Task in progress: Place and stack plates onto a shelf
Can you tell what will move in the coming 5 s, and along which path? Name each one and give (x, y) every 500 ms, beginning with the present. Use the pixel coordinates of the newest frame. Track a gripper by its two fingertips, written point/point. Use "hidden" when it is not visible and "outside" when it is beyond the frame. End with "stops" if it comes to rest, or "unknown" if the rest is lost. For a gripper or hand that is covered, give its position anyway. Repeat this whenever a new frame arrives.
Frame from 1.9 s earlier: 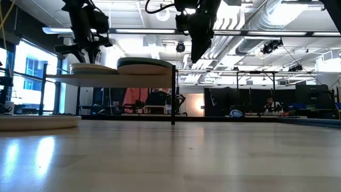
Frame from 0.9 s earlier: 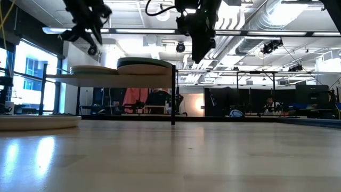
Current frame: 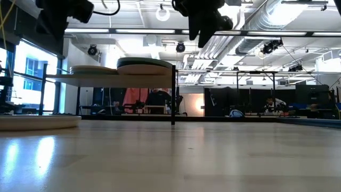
beige plate: (34, 123) (34, 123) (34, 123) (34, 123) (34, 123) (34, 118) (35, 107) (57, 61) (80, 21) (88, 16) (90, 30)
robot's left gripper: (60, 41)/(62, 36) (44, 60)/(45, 56) (28, 84)/(27, 80) (28, 107)/(27, 106) (30, 125)/(29, 126) (27, 129)/(27, 130) (27, 103)/(27, 103) (49, 23)/(49, 23) outside (86, 0)/(86, 0) (85, 26)/(85, 26)
robot's right gripper: (193, 42)/(200, 47) (195, 34)/(204, 40) (195, 29)/(205, 35) (191, 29)/(201, 35) (191, 28)/(201, 35) (191, 28)/(201, 35) (190, 28)/(200, 34) (189, 28)/(199, 34) (189, 28)/(199, 35) (186, 35)/(195, 40) (186, 46)/(192, 48)

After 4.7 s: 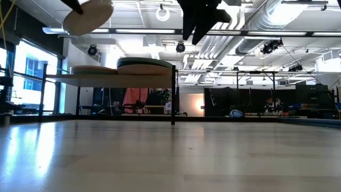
beige plate: (88, 17) (91, 38) (95, 54) (95, 63) (94, 64) (93, 65) stops
robot's left gripper: (83, 12)/(83, 12) (87, 35)/(87, 35) (92, 52)/(92, 52) (95, 62)/(95, 62) (95, 67)/(95, 67) (95, 67)/(95, 67) (87, 66)/(87, 66) (90, 63)/(90, 63) (95, 55)/(95, 54) (111, 30)/(112, 26) outside
robot's right gripper: (186, 40)/(193, 44) (186, 48)/(192, 50) (187, 49)/(192, 52) (188, 50)/(192, 52) (188, 50)/(192, 52) (188, 49)/(192, 52) (190, 50)/(194, 52) (190, 50)/(194, 52) (190, 50)/(194, 52) (190, 51)/(194, 53) (178, 49)/(185, 53)

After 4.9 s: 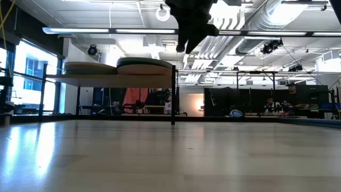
robot's left gripper: outside outside outside (70, 16)/(61, 9) (79, 46)/(73, 42) (81, 54)/(76, 50) stops
robot's right gripper: (181, 50)/(187, 53) (154, 33)/(161, 40) outside/(134, 9) outside/(134, 9) outside/(134, 7) outside outside outside outside (279, 7)/(275, 16) (280, 22)/(273, 33)

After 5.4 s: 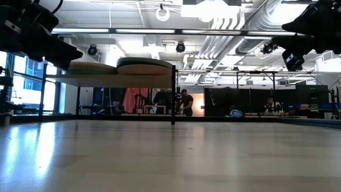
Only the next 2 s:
robot's right gripper: (281, 29)/(273, 39) (279, 42)/(272, 51) stops

